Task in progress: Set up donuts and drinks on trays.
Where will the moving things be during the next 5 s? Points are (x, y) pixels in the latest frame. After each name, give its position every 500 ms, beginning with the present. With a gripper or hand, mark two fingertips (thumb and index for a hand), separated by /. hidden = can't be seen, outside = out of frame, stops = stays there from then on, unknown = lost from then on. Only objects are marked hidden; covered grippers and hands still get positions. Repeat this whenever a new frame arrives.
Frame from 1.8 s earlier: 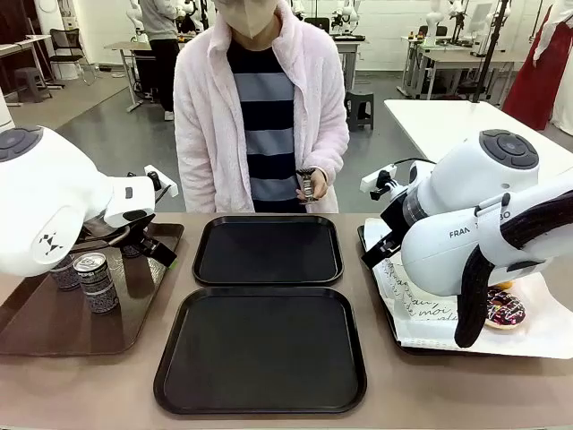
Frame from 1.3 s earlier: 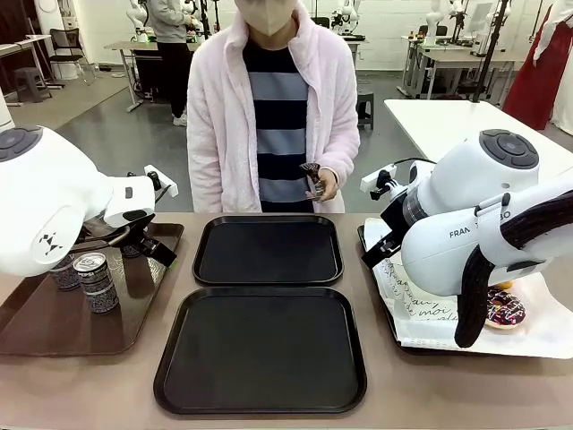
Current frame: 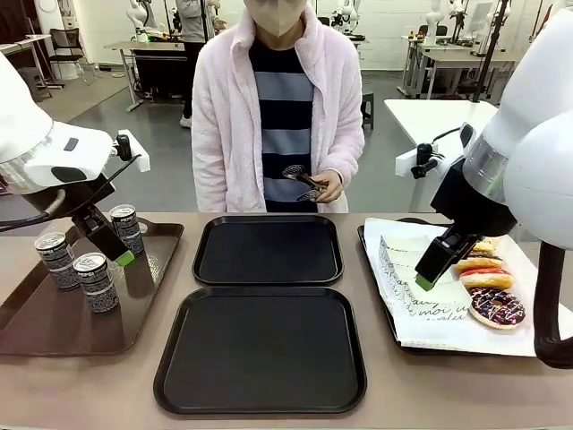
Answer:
yellow glazed donut: (471, 250) (471, 250) (471, 250) (471, 250) (471, 250) (471, 250) (471, 250) (462, 227) (452, 199) (415, 178) (347, 174)
white paper box with script: (408, 250) (408, 250) (408, 250) (408, 250) (408, 250) (408, 250) (408, 250) (408, 250) (408, 250) (385, 238) (319, 219)
metal tongs: (305, 183) (306, 183) (307, 183) (308, 184) (326, 186) (394, 189) (489, 201) (482, 197) (453, 187) (413, 178) (360, 176)
hand on the left: outside outside outside outside outside outside outside outside (349, 202)/(361, 211) (361, 217)/(370, 231) (301, 200)/(306, 220)
hand on the right: (313, 179)/(318, 199) (314, 180)/(319, 200) (315, 180)/(320, 200) (317, 180)/(321, 201) (336, 181)/(342, 200) (407, 176)/(415, 193) (489, 189)/(504, 204) (475, 188)/(492, 198) (443, 181)/(459, 186) (403, 177)/(415, 187) (366, 175)/(370, 188)
robot's left gripper: (127, 262)/(104, 232) (125, 262)/(100, 237) (62, 199)/(51, 220) (11, 176)/(12, 217) outside (0, 177)/outside (0, 177)/outside (0, 177)/outside (7, 182)/outside (47, 227)/outside (94, 256)/(43, 250)
robot's right gripper: (457, 259)/(422, 286) (454, 262)/(418, 281) (531, 259)/(526, 233) outside outside outside stops

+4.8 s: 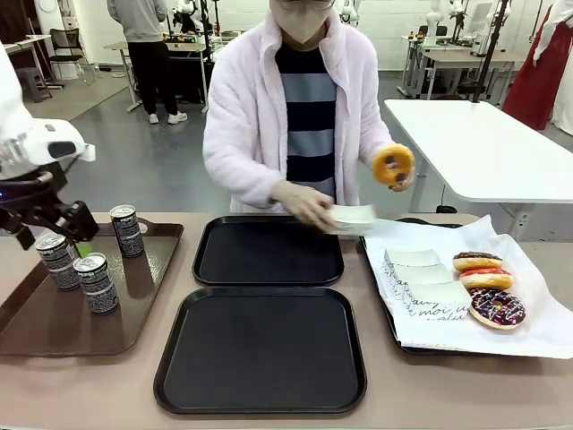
black patterned soda can: (96, 283) (96, 283) (96, 283) (96, 283) (96, 283) (96, 283) (96, 283) (66, 266) (37, 248) (80, 247) (123, 247)
yellow glazed donut: (393, 165) (278, 187) (267, 210) (305, 252) stops
white paper box with script: (350, 220) (271, 217) (270, 220) (307, 261) stops
white paper box with script: (414, 266) (414, 266) (414, 266) (414, 266) (414, 266) (414, 266) (414, 266) (414, 266) (414, 266) (346, 243) (278, 220)
metal tongs: (396, 171) (307, 183) (311, 175) (343, 174) (336, 178) (322, 180) (326, 180) (356, 177) (387, 175) (438, 190) (490, 205)
hand on the left: (332, 203)/(338, 225) (253, 194)/(257, 212) (250, 197)/(253, 215) (285, 245)/(292, 254) (258, 189)/(256, 195) (245, 188)/(243, 194) (248, 188)/(244, 194) (317, 218)/(319, 224) (386, 248)/(394, 254) (322, 224)/(329, 237) (258, 200)/(263, 219)
hand on the right: (391, 176)/(397, 189) (328, 175)/(331, 187) (322, 175)/(328, 193) (338, 174)/(338, 190) (329, 177)/(329, 195) (318, 181)/(318, 198) (321, 180)/(321, 199) (350, 176)/(351, 195) (378, 172)/(381, 191) (432, 183)/(441, 200) (486, 194)/(501, 209)
robot's left gripper: (83, 255)/(32, 247) (93, 257)/(42, 251) (100, 257)/(51, 252) (113, 264)/(65, 263) (119, 272)/(72, 272) (105, 280)/(90, 280) (99, 277)/(96, 277) (91, 258)/(59, 255) (58, 238)/(21, 234) (66, 242)/(30, 239) (132, 230)/(101, 228)

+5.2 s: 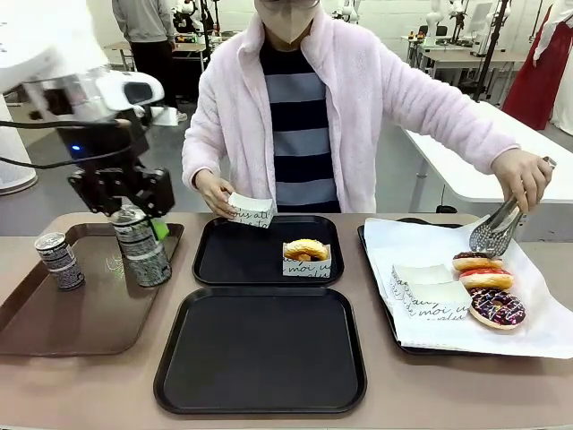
black patterned soda can: (141, 246) (152, 249) (176, 244) (217, 229) (250, 218) (214, 226) (92, 255) (109, 256) (150, 239) (190, 223) (222, 231)
chocolate glazed donut: (477, 264) (446, 236) (401, 215) (337, 202) (291, 193) (314, 215) (312, 302) (305, 353) stops
white paper box with script: (251, 211) (258, 211) (267, 210) (277, 207) (292, 206) (319, 232) (314, 323) (304, 363) stops
metal tongs: (510, 211) (476, 202) (431, 191) (370, 177) (328, 164) (354, 162) (361, 165) (364, 167) (351, 169) (338, 171) (336, 174)
hand on the left: (233, 191)/(237, 211) (238, 192)/(245, 212) (246, 193)/(252, 211) (257, 193)/(260, 208) (271, 195)/(274, 208) (295, 217)/(300, 234) (288, 286)/(291, 316) (278, 319)/(273, 351) (261, 259)/(257, 280) (244, 199)/(241, 210) (240, 175)/(237, 182)
hand on the right: (508, 198)/(525, 212) (481, 183)/(493, 196) (442, 172)/(451, 184) (382, 167)/(391, 182) (338, 163)/(346, 180) (355, 161)/(361, 180) (359, 161)/(365, 181) (358, 162)/(364, 181) (345, 165)/(351, 184) (332, 167)/(337, 188) (330, 171)/(334, 190)
robot's left gripper: (160, 236)/(130, 234) (168, 243)/(137, 240) (211, 231)/(182, 229) (257, 201)/(232, 201) (266, 212)/(241, 211) (252, 219)/(227, 217) (110, 248)/(84, 236) (124, 254)/(98, 243) (125, 250)/(100, 240) (190, 221)/(168, 208) (241, 228)/(221, 221)

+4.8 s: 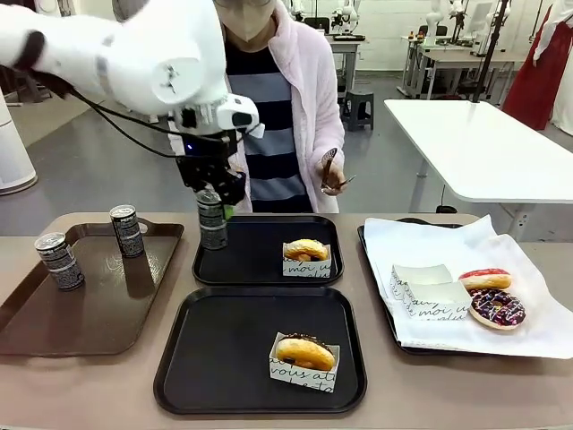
black patterned soda can: (211, 219) (232, 244) (231, 250) (228, 245) stops
red glazed donut: (485, 280) (485, 280) (485, 280) (484, 280) (478, 259) (465, 209) (405, 180) (399, 169) (357, 166) (315, 163) (305, 179)
white paper box with script: (423, 282) (423, 282) (423, 282) (423, 282) (423, 282) (423, 282) (423, 282) (423, 282) (356, 246) (290, 210) (284, 210)
metal tongs: (333, 173) (354, 178) (427, 194) (486, 224) (505, 230) (466, 199) (394, 188) (384, 183) (359, 175) (334, 168) (334, 165)
hand on the left: (240, 175)/(237, 182) outside (265, 179)/(261, 186) (267, 176)/(264, 182) (269, 174)/(266, 181) (269, 176)/(266, 183) (321, 190)/(327, 197) (390, 256)/(399, 271) (331, 223)/(338, 238) (272, 189)/(277, 205) (265, 191)/(269, 205)
hand on the right: (327, 168)/(331, 189) (349, 175)/(356, 192) (425, 186)/(444, 199) (488, 208)/(504, 227) (508, 212)/(525, 231) (466, 187)/(485, 198) (383, 181)/(392, 197) (374, 177)/(384, 193) (361, 172)/(368, 187) (347, 166)/(352, 181) (344, 165)/(348, 181)
robot's left gripper: (229, 218)/(208, 209) (247, 243)/(227, 236) (247, 249)/(226, 242) (241, 243)/(222, 235) (242, 242)/(222, 236) (247, 237)/(221, 229) (247, 231)/(215, 220) (207, 230)/(173, 214) (162, 251)/(126, 235) (162, 250)/(127, 235) (78, 246)/(38, 244)

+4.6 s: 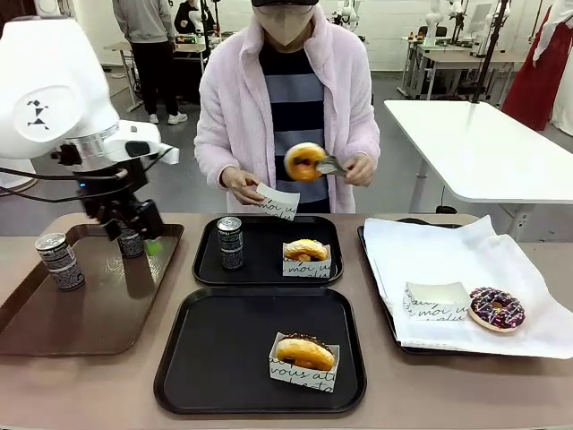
black patterned soda can: (59, 262) (59, 262) (59, 262) (59, 262) (59, 262) (58, 261) (53, 247) (43, 228) (42, 227) (47, 226) (76, 221)
red glazed donut: (306, 162) (305, 183) (303, 203) (302, 224) stops
dark donut with sprinkles: (497, 309) (497, 309) (497, 309) (497, 309) (497, 309) (497, 309) (497, 309) (497, 310) (489, 294) (451, 212) (413, 173)
white paper box with script: (277, 202) (286, 212) (295, 222) (304, 232) stops
white paper box with script: (437, 302) (437, 302) (437, 302) (437, 302) (437, 302) (437, 302) (437, 302) (437, 302) (436, 301) (433, 299) (419, 288)
metal tongs: (329, 167) (335, 165) (341, 163) (347, 161) (337, 165) (343, 174) (398, 206) (456, 248) (468, 251) (427, 203) (394, 174)
hand on the left: (260, 183)/(265, 199) (266, 193)/(269, 207) (273, 204)/(274, 215) (279, 215)/(278, 223) (236, 176)/(233, 183) (234, 178)/(232, 185) (243, 177)/(240, 184) (249, 172)/(247, 179) (268, 171)/(266, 178) (346, 203)/(354, 215) (393, 280)/(407, 298)
hand on the right: (345, 165)/(348, 180) (344, 165)/(348, 181) (344, 165)/(348, 181) (344, 165)/(347, 182) (331, 167)/(334, 185) (334, 172)/(339, 190) (382, 189)/(398, 203) (435, 231)/(455, 234) (446, 234)/(465, 242) (410, 197)/(425, 203) (380, 170)/(391, 181)
robot's left gripper: (154, 252)/(118, 239) (63, 243)/(22, 242) (62, 240)/(20, 240) (79, 253)/(38, 252) (66, 258)/(60, 258) (63, 257)/(54, 258) (70, 242)/(42, 242) (59, 219)/(29, 215) (60, 220)/(30, 216) (60, 221)/(31, 217) (91, 213)/(63, 206)

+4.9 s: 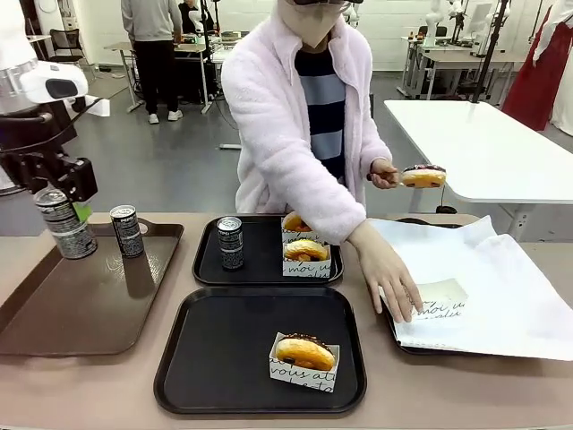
black patterned soda can: (65, 222) (118, 219) (170, 215) (208, 229) (220, 250) (139, 265) (118, 271) (171, 275) (223, 279) (226, 293) (227, 302)
dark donut with sprinkles: (424, 176) (372, 158) (321, 140) (297, 161) (302, 226) (308, 288) (304, 305) stops
white paper box with script: (433, 299) (361, 245) (289, 190) (288, 186) (301, 245) (306, 304) (304, 315) stops
metal tongs: (399, 177) (370, 163) (341, 148) (330, 151) (358, 150) (380, 151) (372, 156) (358, 163) (345, 170) (345, 175) (351, 178)
hand on the left: (407, 292)/(422, 310) (338, 233)/(348, 248) (268, 174)/(274, 186) (266, 172)/(271, 183) (281, 220)/(279, 244) (290, 271)/(275, 299) outside outside outside (268, 173)/(265, 179) (276, 173)/(273, 180)
hand on the right: (382, 171)/(394, 182) (372, 164)/(381, 176) (363, 157)/(368, 170) (356, 155)/(357, 168) (368, 156)/(368, 171) (378, 158)/(379, 175) (368, 161)/(371, 178) (350, 165)/(355, 181) (333, 168)/(340, 185) (333, 171)/(341, 188) (338, 173)/(346, 190)
robot's left gripper: (83, 217)/(55, 211) (129, 205)/(105, 192) (185, 215)/(164, 201) (220, 225)/(199, 212) (254, 249)/(235, 236) (143, 268)/(130, 250) (119, 267)/(105, 248) (202, 258)/(186, 241) (235, 281)/(220, 265) (240, 298)/(226, 282) (242, 305)/(225, 286)

